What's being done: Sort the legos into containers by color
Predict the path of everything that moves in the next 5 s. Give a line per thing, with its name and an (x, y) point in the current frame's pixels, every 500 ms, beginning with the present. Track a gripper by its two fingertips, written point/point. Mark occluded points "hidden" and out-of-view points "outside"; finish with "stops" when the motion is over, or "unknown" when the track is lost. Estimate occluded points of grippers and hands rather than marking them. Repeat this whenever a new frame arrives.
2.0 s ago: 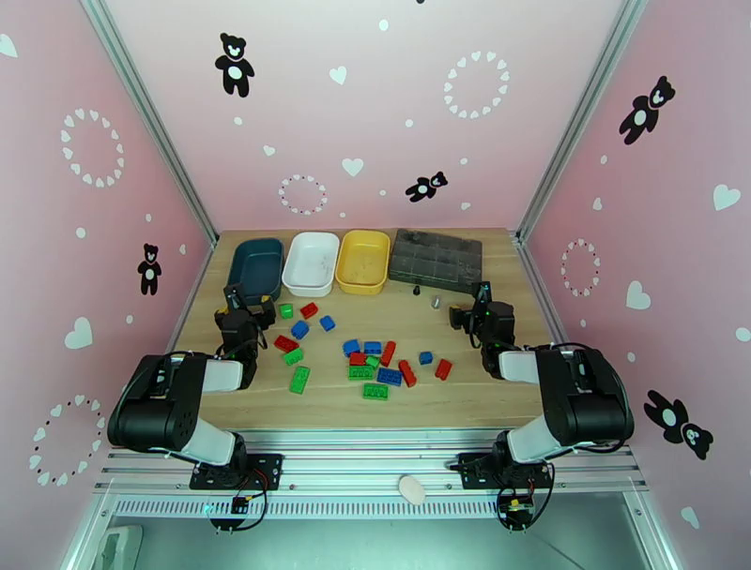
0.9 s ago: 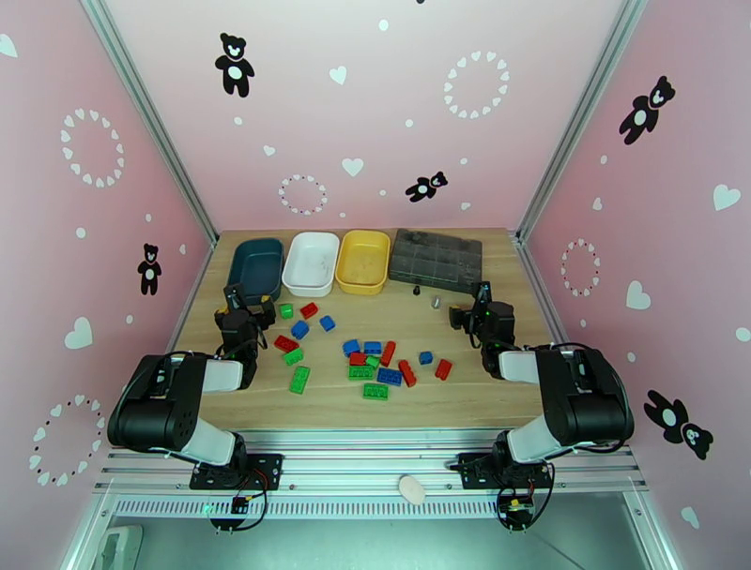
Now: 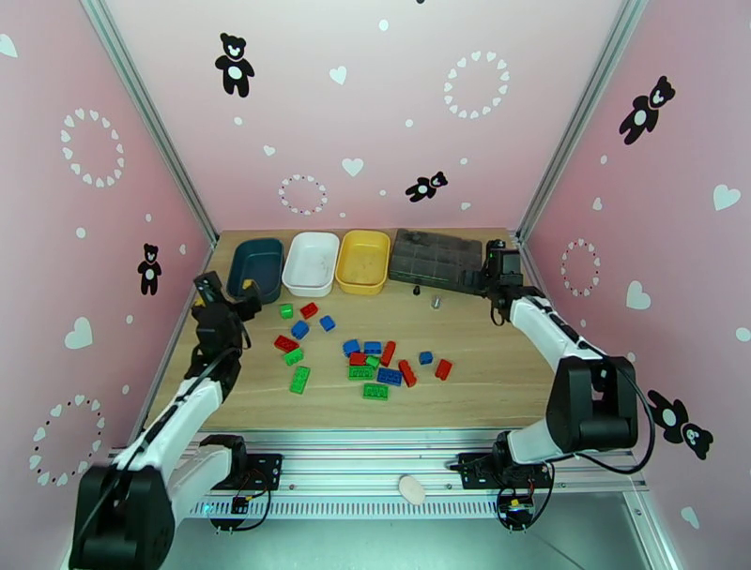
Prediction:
long green lego brick: (299, 379) (299, 379) (299, 379) (299, 379) (299, 379) (299, 379) hidden hidden (275, 291) hidden hidden
left gripper: (197, 300)/(248, 283) (182, 319)/(231, 307) (193, 328)/(239, 315) (232, 337)/(272, 324) (269, 355)/(302, 346) (282, 377)/(311, 374) (290, 378)/(308, 381) (281, 342)/(297, 345) (269, 298)/(284, 301) (266, 303)/(286, 302) (266, 320)/(291, 315)
right gripper: (466, 276)/(503, 279) (490, 307)/(534, 319) (468, 317)/(509, 331) (412, 316)/(448, 322) (369, 328)/(402, 328) (364, 335)/(397, 333) (365, 335)/(398, 333) (346, 314)/(378, 313) (322, 288)/(353, 289) (327, 293)/(358, 294) (339, 307)/(371, 308)

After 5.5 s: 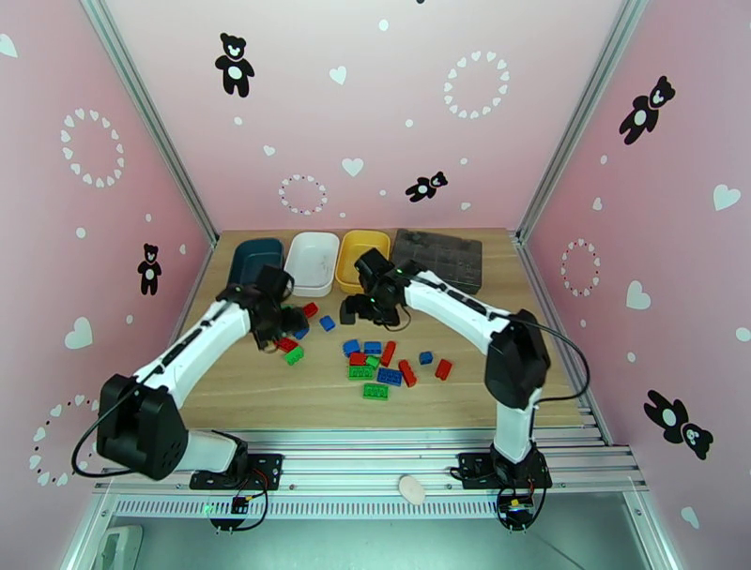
medium green lego brick: (293, 355) (293, 355) (294, 355) (296, 353) hidden hidden hidden (275, 263) (275, 263) hidden hidden
left gripper: (266, 335)/(296, 327) (277, 349)/(304, 338) (287, 362)/(311, 347) (290, 358)/(305, 348) (278, 333)/(293, 323) (263, 306)/(280, 296) (253, 297)/(273, 287) (245, 292)/(269, 280) (265, 321)/(291, 311) (276, 316)/(294, 310) (271, 311)/(287, 306)
right gripper: (351, 319)/(383, 320) (358, 321)/(390, 323) (364, 324)/(397, 326) (366, 323)/(399, 325) (348, 315)/(381, 315) (321, 302)/(352, 301) (322, 301)/(353, 299) (324, 300)/(356, 299) (347, 323)/(379, 320) (350, 323)/(381, 320) (338, 316)/(370, 313)

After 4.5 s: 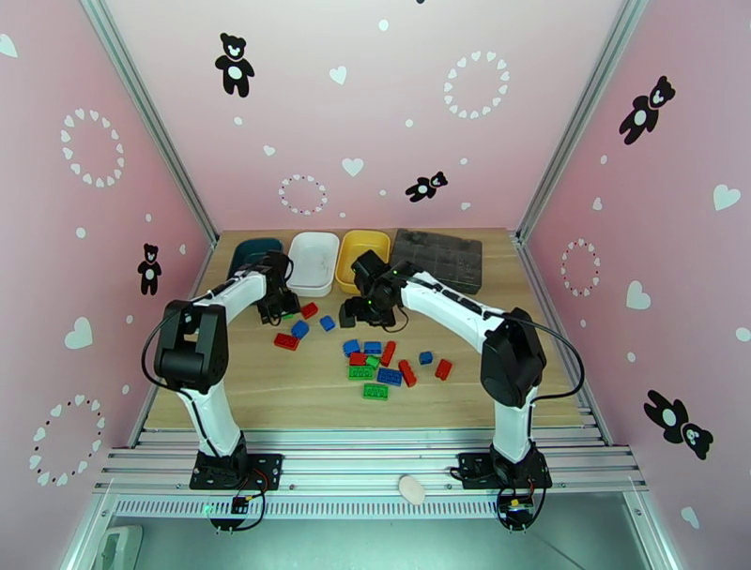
small green lego brick: (286, 312) hidden hidden (250, 279) hidden hidden (255, 286) stops
left gripper: (277, 315)/(295, 310) (270, 311)/(286, 306) (263, 307)/(278, 302) (248, 289)/(263, 284) (242, 287)/(264, 277) (268, 322)/(294, 309) (289, 357)/(316, 343) (284, 364)/(311, 348) stops
right gripper: (350, 323)/(381, 320) (337, 315)/(369, 313) (325, 308)/(357, 306) (316, 303)/(348, 300) (336, 316)/(368, 313) (362, 357)/(390, 346) (372, 400)/(392, 379) (374, 405)/(389, 384) (375, 401)/(386, 383) stops

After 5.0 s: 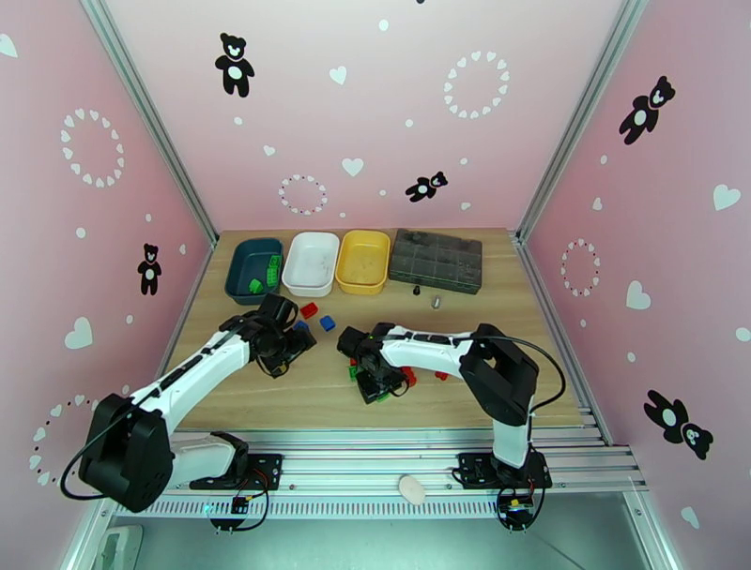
long green lego brick: (377, 393) hidden hidden (356, 359) hidden hidden hidden hidden (317, 361) stops
left gripper: (282, 365)/(310, 347) (317, 360)/(334, 339) (329, 359)/(346, 341) (341, 358)/(357, 342) (336, 364)/(354, 345) (331, 371)/(350, 348) (308, 372)/(330, 347) (285, 384)/(305, 358) (275, 387)/(296, 362) (292, 372)/(314, 355) (308, 363)/(324, 357)
right gripper: (374, 399)/(381, 383) (370, 376)/(377, 364) (363, 371)/(370, 358) (356, 365)/(363, 353) (358, 362)/(368, 354) (360, 359)/(374, 354) (353, 354)/(369, 353) (328, 353)/(348, 354) (319, 350)/(348, 353) (352, 345)/(381, 349) (373, 352)/(402, 356)

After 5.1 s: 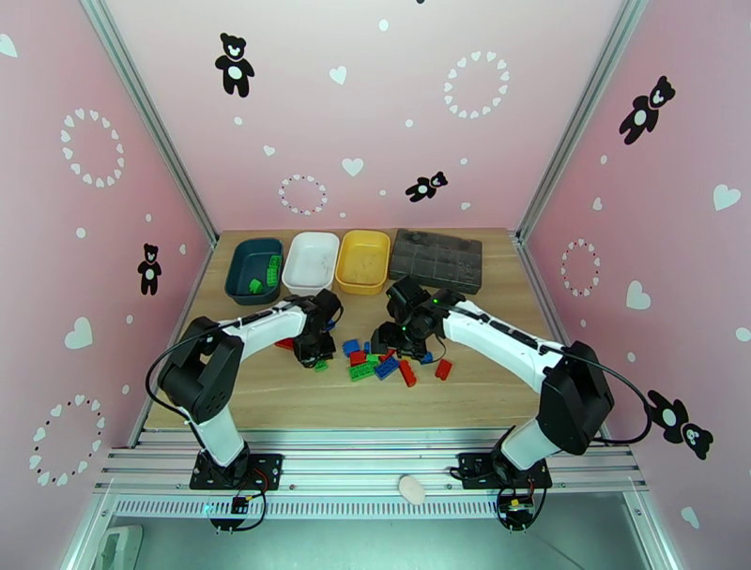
long green lego brick: (319, 360) (266, 286) (251, 281) hidden (251, 293) hidden hidden hidden (251, 293) (251, 293) hidden
long red lego brick: (286, 341) (286, 341) (286, 341) (286, 341) hidden hidden hidden (289, 303) (309, 263) (316, 265) (316, 264)
left gripper: (311, 361)/(326, 358) (258, 289)/(273, 281) (247, 297)/(272, 282) (265, 336)/(293, 322) (270, 363)/(299, 351) (271, 351)/(294, 342) (272, 339)/(290, 332) (282, 304)/(297, 298) (291, 273)/(309, 266) (284, 303)/(309, 294) (287, 323)/(311, 316)
right gripper: (377, 353)/(406, 358) (371, 338)/(401, 341) (372, 343)/(402, 346) (378, 355)/(407, 358) (378, 357)/(408, 360) (374, 352)/(404, 355) (370, 347)/(400, 349) (363, 332)/(394, 335) (362, 320)/(393, 322) (373, 329)/(404, 332) (377, 334)/(407, 336)

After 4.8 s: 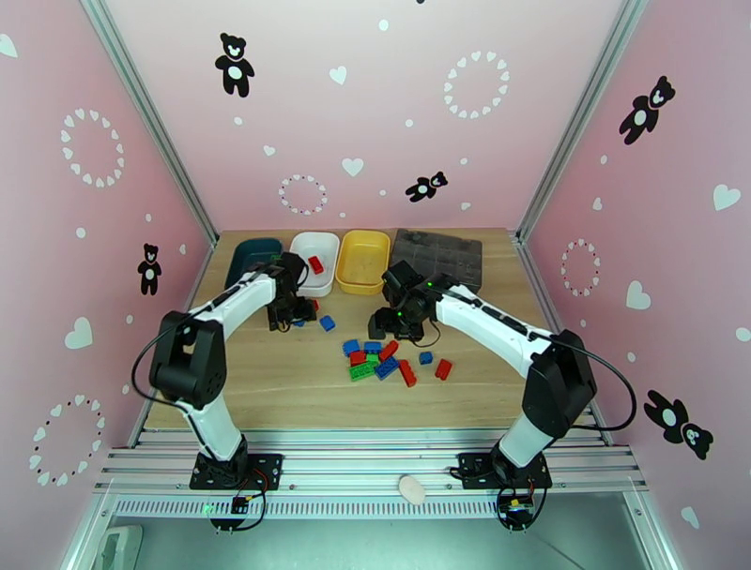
square blue lego brick: (299, 317) (300, 317) (306, 313) (332, 290) (358, 269) stops
small blue lego brick: (327, 323) (327, 323) (327, 323) (327, 323) (327, 323) (327, 323) (327, 323) (332, 318) (353, 293) (369, 280) (373, 283)
left gripper: (285, 324)/(312, 317) (290, 321)/(310, 316) (299, 313)/(315, 310) (321, 290)/(339, 285) (330, 281)/(353, 273) (314, 311)/(338, 303) (316, 325)/(338, 318) (322, 319)/(338, 314) (339, 290)/(358, 283) (338, 279)/(360, 270) (317, 295)/(341, 288)
right gripper: (377, 334)/(407, 337) (377, 333)/(408, 335) (374, 323)/(405, 326) (372, 304)/(402, 308) (381, 302)/(412, 307) (389, 314)/(420, 319) (391, 321)/(423, 325) (391, 318)/(422, 323) (383, 303)/(414, 308) (379, 298)/(410, 302) (376, 305)/(407, 310)

